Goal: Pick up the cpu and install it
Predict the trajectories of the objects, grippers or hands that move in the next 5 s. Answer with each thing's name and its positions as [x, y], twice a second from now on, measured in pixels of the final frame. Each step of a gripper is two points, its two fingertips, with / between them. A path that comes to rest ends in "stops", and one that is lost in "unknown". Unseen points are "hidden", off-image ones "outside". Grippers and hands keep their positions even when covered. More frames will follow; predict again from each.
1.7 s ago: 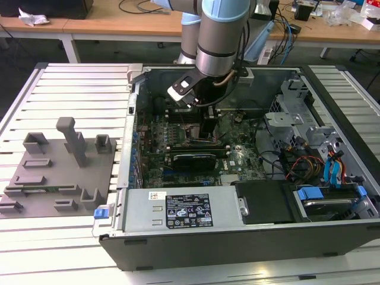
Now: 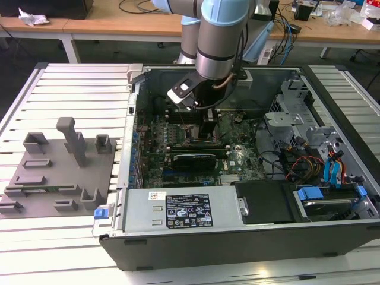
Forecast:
gripper: [202, 141]/[200, 129] [201, 142]/[199, 130] [201, 142]/[199, 130] [202, 141]/[200, 129] [202, 135]/[200, 127] [201, 127]/[201, 127] [203, 119]/[203, 119] [203, 114]/[203, 114] [203, 113]/[203, 113] [204, 113]/[204, 113] [210, 113]/[210, 113]

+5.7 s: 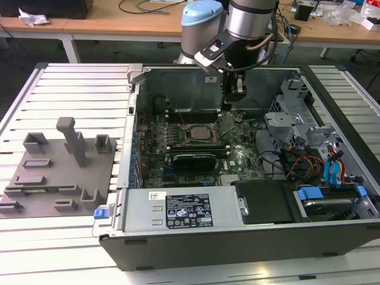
metal CPU socket retention plate: [225, 125] [225, 125] [225, 125] [225, 125] [225, 125] [225, 125] [225, 125] [223, 124] [220, 123] [216, 122] [205, 130]
gripper: [223, 113]/[223, 113] [232, 113]/[232, 113] [240, 113]/[240, 113] [245, 114]/[245, 113] [244, 118]/[244, 118] [241, 121]/[241, 121] [236, 125]/[236, 125] [232, 126]/[232, 126] [227, 126]/[227, 126] [223, 126]/[223, 126] [218, 126]/[218, 126]

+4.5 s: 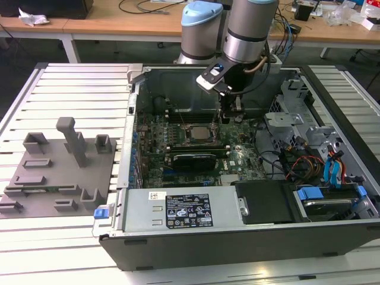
metal CPU socket retention plate: [216, 122] [205, 130] [201, 133] stops
gripper: [223, 126]/[223, 126] [218, 126]/[218, 126] [215, 127]/[215, 127] [213, 127]/[213, 127] [212, 128]/[212, 128] [211, 129]/[211, 129] [208, 131]/[208, 130] [199, 132]/[199, 132] [191, 135]/[191, 135] stops

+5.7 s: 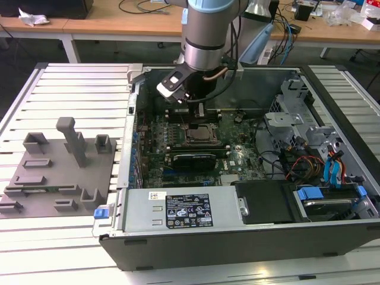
gripper: [193, 131]/[193, 131] [198, 125]/[198, 125] [199, 122]/[198, 122] [199, 122]/[198, 122] [199, 122]/[199, 122] [200, 122]/[200, 122] stops

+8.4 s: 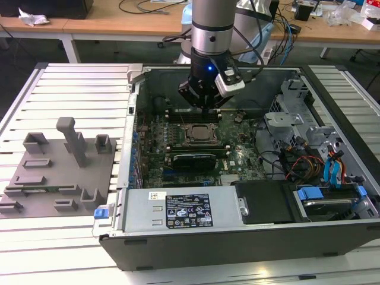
gripper: [204, 122]/[204, 122] [205, 122]/[204, 122] [205, 122]/[205, 122] [205, 122]/[205, 122] [205, 120]/[204, 120] [203, 120]/[203, 120] [204, 115]/[203, 115] [204, 114]/[204, 114] [202, 114]/[202, 114] [195, 114]/[195, 114] [194, 115]/[193, 115]

